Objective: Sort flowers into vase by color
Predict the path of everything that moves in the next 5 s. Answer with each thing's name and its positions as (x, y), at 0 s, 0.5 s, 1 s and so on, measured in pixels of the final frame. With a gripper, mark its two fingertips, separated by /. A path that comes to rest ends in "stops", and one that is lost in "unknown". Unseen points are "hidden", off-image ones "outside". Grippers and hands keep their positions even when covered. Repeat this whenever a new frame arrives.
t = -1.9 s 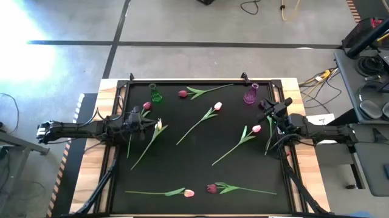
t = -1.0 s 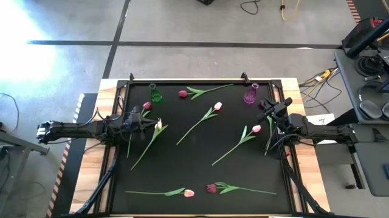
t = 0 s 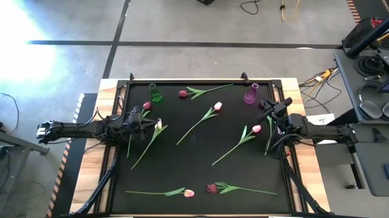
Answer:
light pink tulip: (239, 143) (239, 143) (239, 143) (239, 143) (239, 143) (239, 143) (239, 143) (239, 141) (239, 135) (239, 129) (246, 98)
right gripper: (258, 120)/(257, 118) (258, 119)/(257, 117) (259, 117)/(258, 116) (258, 120)/(257, 117) (252, 132)/(249, 128) (238, 140)/(239, 132) (237, 143)/(243, 135) (237, 143)/(244, 136) (238, 137)/(242, 132) (238, 130)/(240, 127) (245, 104)/(247, 102)

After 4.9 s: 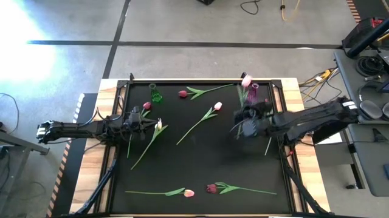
light pink tulip: (243, 104) (255, 81) (266, 60) (267, 63) (265, 66) (262, 69) (259, 72) (255, 75) stops
right gripper: (242, 111)/(243, 108) (254, 86)/(256, 84) (266, 64)/(268, 62) (267, 65)/(269, 63) (266, 68)/(268, 66) (262, 71)/(264, 69) (258, 74)/(261, 72) (254, 78)/(257, 75) (252, 81)/(259, 76) (251, 85)/(261, 77) (256, 94)/(265, 85)

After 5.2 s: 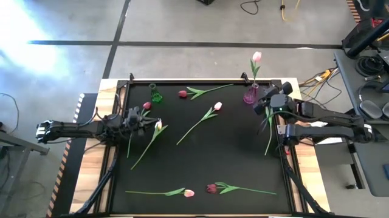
dark red tulip: (137, 125) (137, 125) (137, 125) (137, 125) (137, 126) (138, 124) (144, 110) (146, 94) (148, 77) (150, 68) (151, 78)
left gripper: (160, 119)/(160, 121) (151, 113)/(150, 124) (152, 116)/(142, 121) (147, 120)/(135, 115) (144, 120)/(134, 116) (140, 116)/(138, 115) (145, 105)/(143, 104) (148, 89)/(145, 87) (149, 71)/(147, 69) (151, 61)/(148, 59) (153, 72)/(150, 70)
right gripper: (257, 99)/(265, 90) (253, 105)/(260, 96) stops

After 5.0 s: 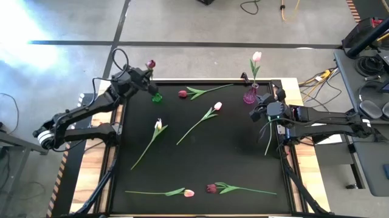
dark red tulip: (151, 78) (151, 81) (151, 84) (152, 86) (149, 87) (142, 89) stops
light pink tulip: (202, 121) (202, 121) (202, 121) (202, 121) (202, 121) (202, 121) (202, 121) (202, 121) (203, 120) (204, 117) (210, 114)
left gripper: (153, 72)/(150, 70) (154, 79)/(149, 75) (155, 87)/(148, 80) (156, 96)/(149, 87) (168, 119)/(165, 109) (185, 129)/(187, 121) (193, 127)/(199, 120) (198, 124)/(203, 120) (199, 122)/(202, 120) (201, 120)/(202, 119) (207, 120)/(207, 119)
right gripper: (252, 105)/(259, 96) (252, 105)/(259, 96) (252, 105)/(259, 96) (252, 105)/(258, 96) (251, 107)/(255, 98) (251, 107)/(255, 98) (251, 107)/(255, 98) (251, 107)/(255, 98) (251, 108)/(255, 99) (244, 111)/(246, 105) (233, 116)/(234, 112)

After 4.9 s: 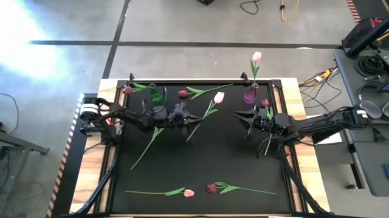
light pink tulip: (207, 114) (222, 116) (226, 117) (240, 104) (264, 86) (272, 77) (265, 74) (262, 76) (259, 79) (259, 81) (262, 81)
left gripper: (204, 120)/(204, 118) (219, 122)/(219, 121) (222, 123)/(222, 120) (220, 125)/(221, 120) (217, 125)/(217, 119) (217, 126)/(217, 120) (216, 125)/(216, 119) (213, 125)/(213, 119) (209, 125)/(209, 118) (205, 125)/(205, 118) (203, 125)/(203, 118)
right gripper: (235, 114)/(235, 111) (225, 122)/(229, 114) (224, 120)/(225, 117) (238, 107)/(239, 105) (263, 88)/(264, 86) (271, 78)/(273, 76) (264, 72)/(266, 71) (261, 74)/(263, 72) (258, 76)/(261, 74) (259, 76)/(265, 70) (266, 71)/(276, 62)

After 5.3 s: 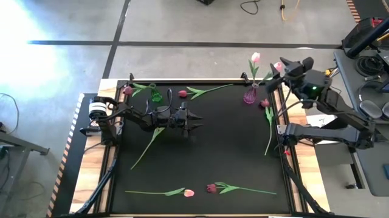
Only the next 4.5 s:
dark red tulip: (236, 189) (236, 189) (236, 189) (236, 189) (236, 189) (236, 189) (235, 187) (230, 179) (218, 155) (206, 131)
left gripper: (203, 125)/(203, 118) (203, 125)/(203, 119) (203, 126)/(203, 119) (202, 127)/(202, 120) (202, 128)/(202, 122) (201, 129)/(201, 123) (201, 131)/(201, 125) (200, 131)/(200, 125) (193, 127)/(193, 124) (191, 122)/(191, 119)
right gripper: (270, 65)/(281, 58) (257, 84)/(265, 78) (243, 103)/(249, 99) (234, 129)/(237, 124) (230, 163)/(233, 157) (227, 190)/(230, 183) (227, 187)/(228, 185) (223, 177)/(223, 175) (212, 153)/(212, 151) (202, 128)/(202, 125)

